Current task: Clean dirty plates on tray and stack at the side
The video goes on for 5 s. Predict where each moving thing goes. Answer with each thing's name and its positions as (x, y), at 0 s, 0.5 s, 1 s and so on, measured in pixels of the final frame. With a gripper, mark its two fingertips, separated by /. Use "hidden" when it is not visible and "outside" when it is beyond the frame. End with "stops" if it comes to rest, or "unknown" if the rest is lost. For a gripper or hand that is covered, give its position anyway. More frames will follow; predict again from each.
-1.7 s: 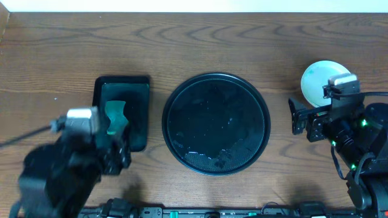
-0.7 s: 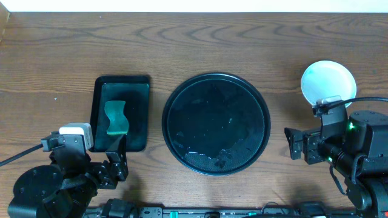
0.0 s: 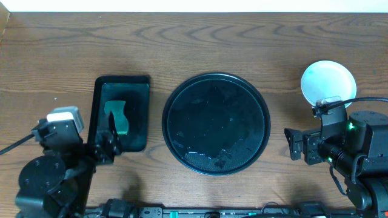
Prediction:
robot's left gripper: (76, 110)/(112, 108) (73, 117)/(108, 114) (78, 118)/(110, 114) (91, 116)/(119, 113) (95, 117)/(122, 114) (107, 125)/(132, 121) stops
robot's right gripper: (286, 131)/(322, 123) (286, 131)/(322, 123) (286, 131)/(322, 123) (286, 131)/(322, 123) (286, 131)/(322, 123) (286, 131)/(322, 123) (286, 131)/(322, 123) (286, 131)/(322, 123) (287, 131)/(324, 123) (293, 117)/(333, 110) (291, 119)/(331, 113)

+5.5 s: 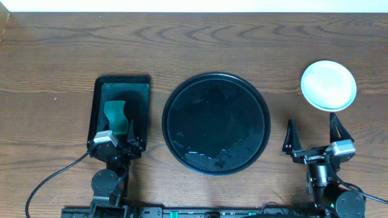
robot's right gripper: (291, 119)/(329, 113) (287, 119)/(324, 113) (277, 124)/(308, 121) (274, 127)/(305, 122) stops

